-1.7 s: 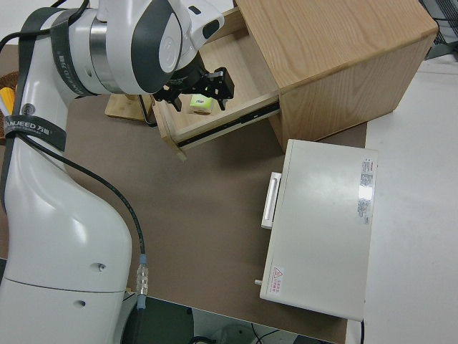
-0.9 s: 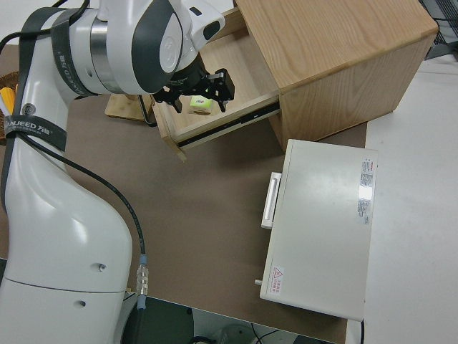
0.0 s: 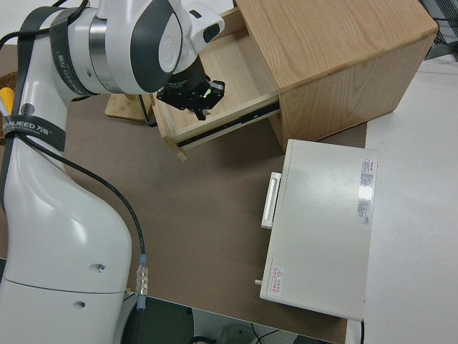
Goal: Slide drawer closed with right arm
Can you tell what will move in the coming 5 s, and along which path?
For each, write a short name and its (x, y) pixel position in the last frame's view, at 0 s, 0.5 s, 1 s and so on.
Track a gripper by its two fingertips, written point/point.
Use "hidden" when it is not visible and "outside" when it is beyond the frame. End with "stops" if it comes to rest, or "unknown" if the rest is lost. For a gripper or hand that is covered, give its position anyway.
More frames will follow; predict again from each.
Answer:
wooden drawer with black handle: (205, 85) (205, 85) (205, 85) (205, 85) (205, 85) (205, 85) (205, 85) (205, 85) (213, 81) (222, 78) (232, 74)
green tissue pack: (203, 97) (203, 97) (203, 97) (203, 97) (203, 97) (203, 97) (203, 97) (203, 97) (213, 93) (224, 89) (237, 84)
black robot gripper: (200, 119)/(204, 119) (186, 115)/(190, 115) (160, 113)/(164, 113) (119, 114)/(122, 113) (107, 122)/(111, 120) (95, 130)/(99, 126) (112, 129)/(116, 125) (131, 127)/(135, 123) (145, 122)/(149, 118) (158, 116)/(163, 113) (173, 113)/(177, 109)

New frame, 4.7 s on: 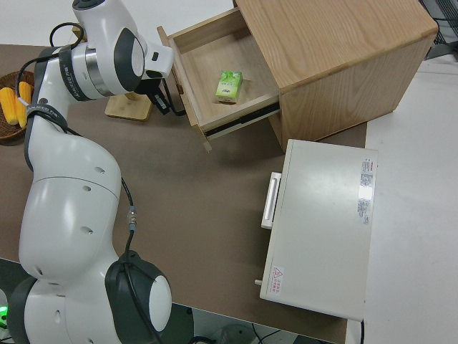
wooden drawer with black handle: (226, 76) (237, 72) (248, 68) (257, 65) (264, 62) (271, 60) (274, 59) (276, 58) stops
green tissue pack: (229, 87) (244, 81) (259, 75) hidden hidden hidden hidden hidden hidden hidden hidden
black robot gripper: (165, 114)/(169, 110) (180, 112)/(184, 108) (196, 110)/(200, 106) (209, 109)/(213, 105) (221, 108)/(225, 105) (232, 108)/(236, 105) (236, 109)/(240, 106) (241, 109)/(244, 106) (244, 110)/(247, 107) (241, 110)/(244, 107) (215, 113)/(218, 112)

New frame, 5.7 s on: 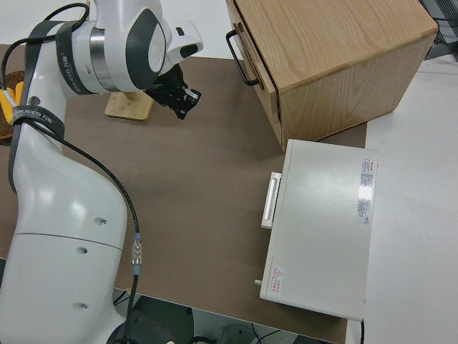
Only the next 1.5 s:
black robot gripper: (180, 118)/(183, 118) (191, 130)/(195, 130) (199, 137)/(206, 136) (201, 137)/(215, 135)

